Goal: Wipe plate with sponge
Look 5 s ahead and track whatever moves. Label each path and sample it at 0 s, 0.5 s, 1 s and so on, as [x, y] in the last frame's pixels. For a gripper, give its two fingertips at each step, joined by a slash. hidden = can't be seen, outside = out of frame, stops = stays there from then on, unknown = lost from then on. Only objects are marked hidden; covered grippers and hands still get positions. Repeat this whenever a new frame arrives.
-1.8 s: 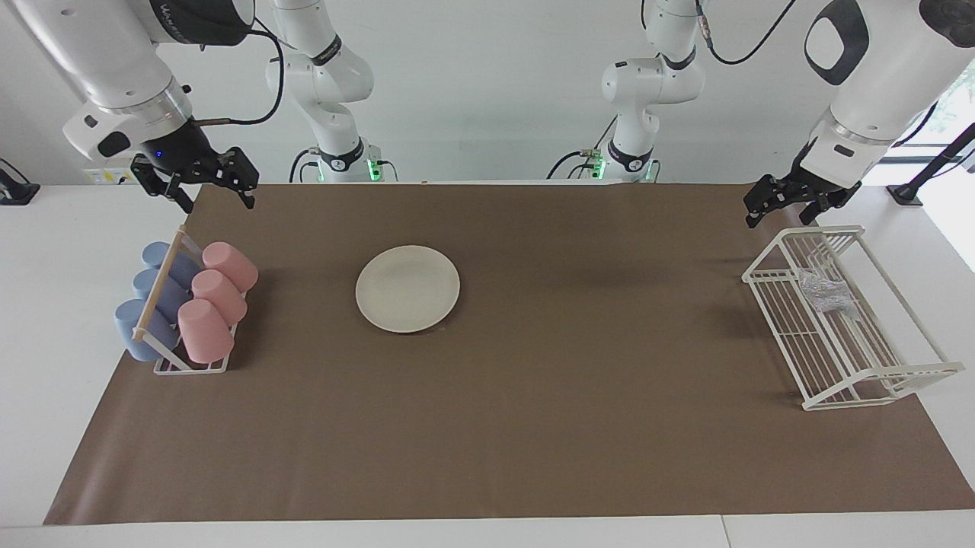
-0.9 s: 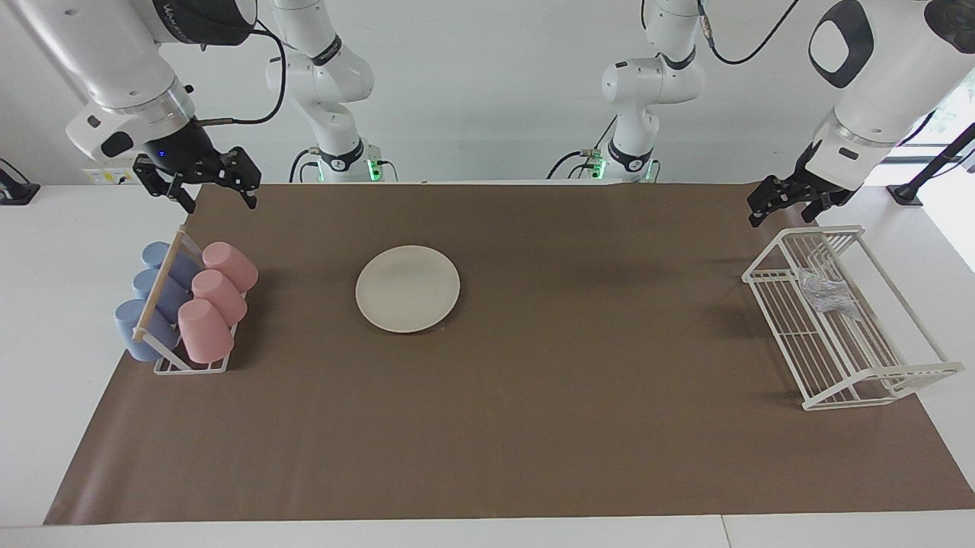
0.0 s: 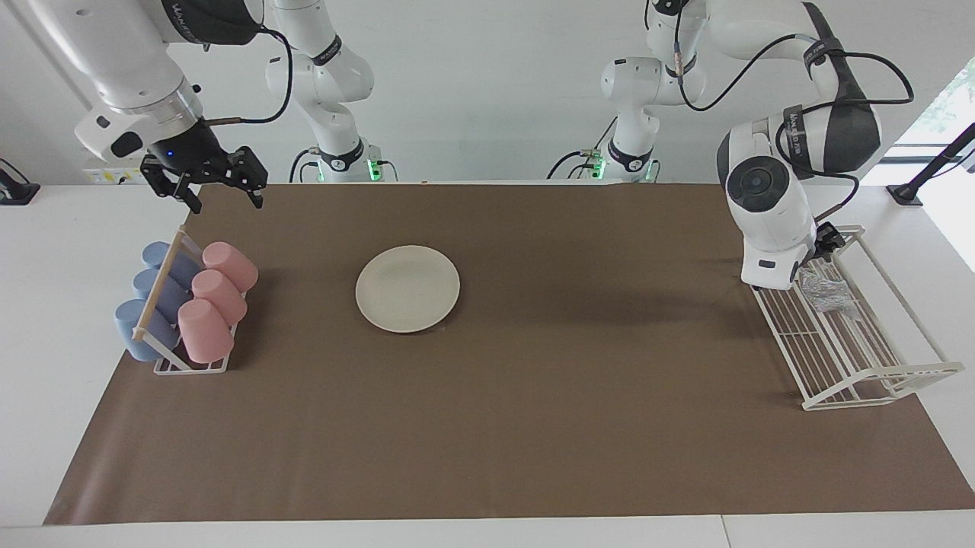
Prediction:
silver mesh sponge: [827, 294] [827, 294] [827, 294] [828, 295] [802, 275] [759, 236] [707, 207] [655, 201] [598, 188] [558, 177] [545, 179]
robot's left gripper: [776, 284]/[824, 258] [784, 305]/[832, 279] [791, 303]/[829, 283] [811, 294]/[813, 293] [798, 269]/[800, 268] [757, 221]/[758, 220] [717, 194]/[717, 193] [669, 187]/[669, 187] [606, 176]/[606, 177] [568, 162]/[568, 163] [558, 165]/[558, 166]
robot's right gripper: [201, 210]/[258, 205] [204, 213]/[261, 208] [228, 218]/[280, 222] [238, 211]/[285, 222] [297, 198]/[332, 222] [360, 177]/[381, 211] [414, 177]/[433, 215] [412, 167]/[433, 206] [457, 164]/[466, 205] [519, 173]/[527, 210] [535, 169]/[546, 205]

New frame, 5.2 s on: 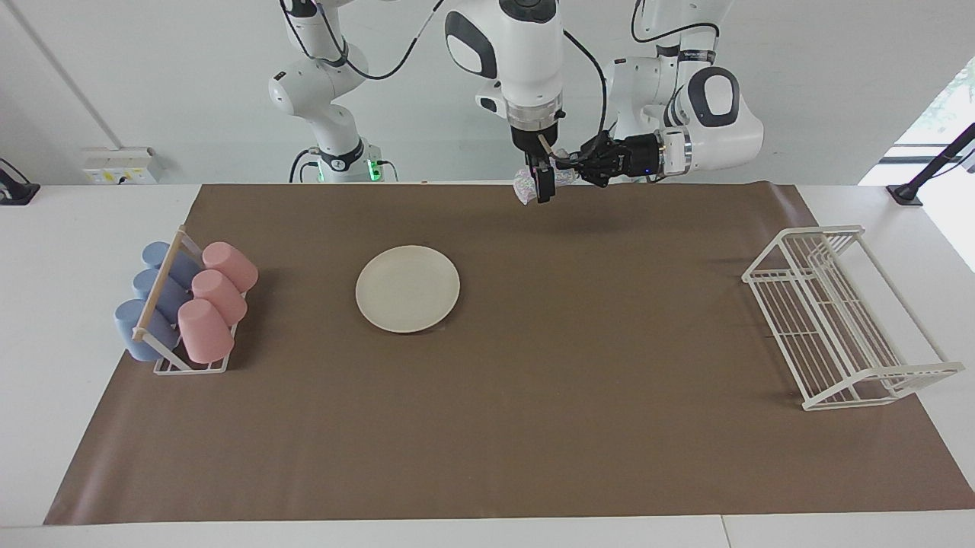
silver mesh sponge: [542, 181] [544, 181] [545, 181] [544, 179] [542, 178] [471, 225] [435, 260] [419, 273] [383, 285] [414, 276] [430, 270]
robot's left gripper: [559, 165]/[559, 167] [561, 166]/[561, 167] [563, 166]/[563, 167] [562, 163]/[562, 166] [568, 153]/[567, 175] [573, 152]/[572, 181] [598, 182]/[613, 204] [630, 205]/[661, 214] [639, 218]/[670, 224] stops
robot's right gripper: [532, 166]/[543, 201] [529, 154]/[540, 190] [540, 161]/[551, 193] [542, 174]/[547, 185] [542, 175]/[544, 179] [479, 227]/[481, 231] [429, 274]/[431, 278] [420, 276]/[422, 278] [376, 290]/[378, 293] [405, 282]/[407, 285] [430, 275]/[433, 278]

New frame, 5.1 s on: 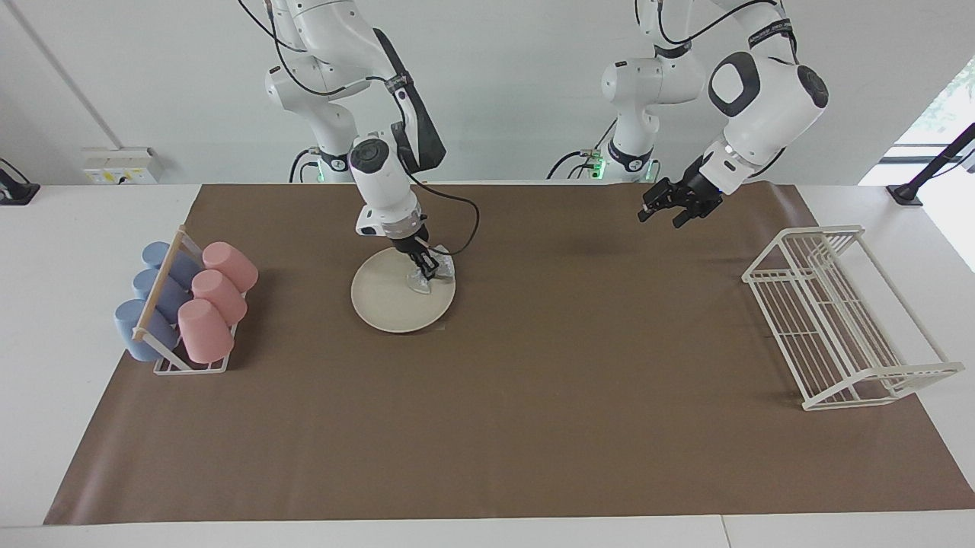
silver mesh sponge: [431, 269] [392, 286] [409, 280] [429, 264] [446, 244] [468, 191] [505, 174] [515, 175] stops
robot's left gripper: [642, 219]/[673, 225] [642, 219]/[673, 225] [642, 219]/[674, 225] [642, 220]/[674, 225] [647, 222]/[677, 224] [635, 220]/[663, 222] [611, 199]/[627, 207] [590, 164]/[599, 186] [577, 163]/[578, 189] [546, 152]/[548, 176] [536, 158]/[539, 177]
robot's right gripper: [428, 276]/[431, 279] [381, 294]/[383, 296] [405, 286]/[408, 288] [426, 277]/[429, 279] [446, 249]/[448, 252] [466, 188]/[468, 192] [505, 179]/[506, 183] [513, 180]/[514, 184] stops

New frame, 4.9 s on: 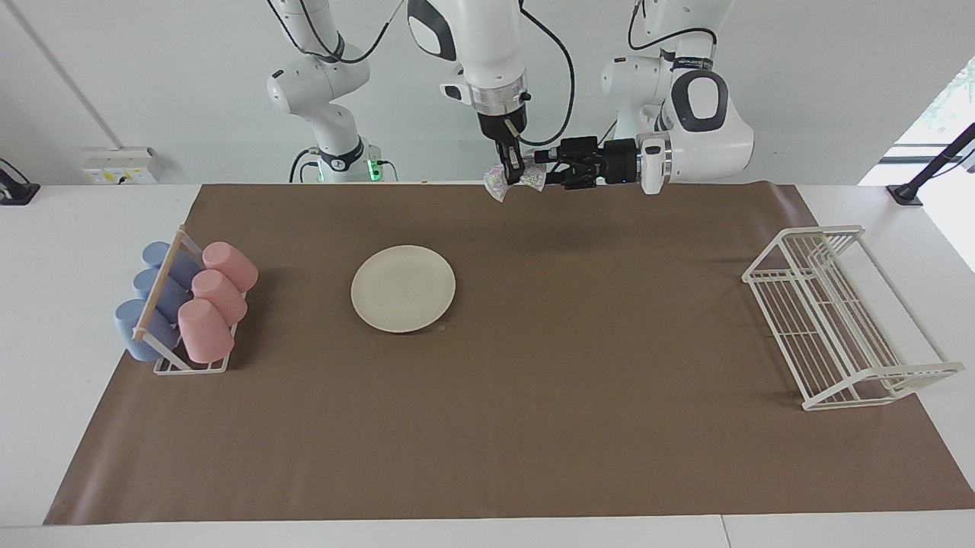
silver mesh sponge: [515, 177] [515, 179] [513, 180] [524, 188] [573, 211] [635, 224] [693, 229] [753, 218] [820, 223] [852, 258] [853, 277]
robot's left gripper: [537, 157]/[540, 178] [524, 161]/[525, 167] [524, 163]/[524, 165] [526, 167]/[527, 168] [580, 203]/[581, 204] [637, 221]/[639, 220] [693, 216]/[695, 216] [750, 202]/[754, 201] [808, 209]/[812, 207] [836, 246]/[840, 244] [829, 282]/[832, 280]
robot's right gripper: [513, 180]/[514, 184] [512, 181]/[514, 185] [508, 177]/[513, 190] [472, 167]/[500, 194] [368, 193]/[410, 209] [274, 217]/[322, 220] [253, 223]/[305, 220] [243, 224]/[297, 220] [237, 225]/[291, 221] [234, 224]/[288, 220] [226, 224]/[280, 220]

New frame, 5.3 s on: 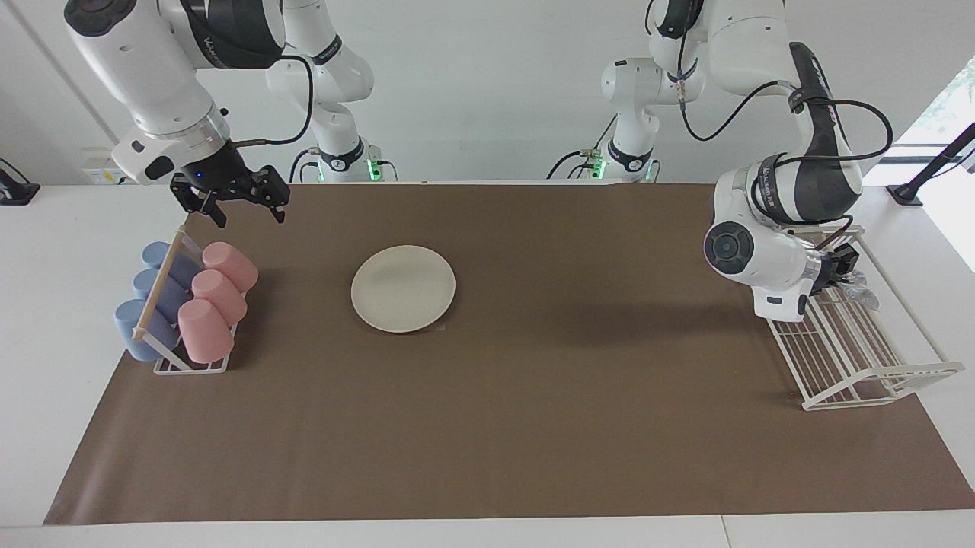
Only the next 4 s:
silver mesh sponge: [855, 289] [842, 292] [838, 295] stops
robot's left gripper: [838, 280]/[842, 278] [826, 284]/[829, 282] [820, 291]/[831, 282] [802, 303]/[842, 270] [791, 302]/[830, 268] [786, 283]/[819, 248] [774, 212]/[813, 189] [754, 190]/[796, 179] [746, 188]/[789, 178]

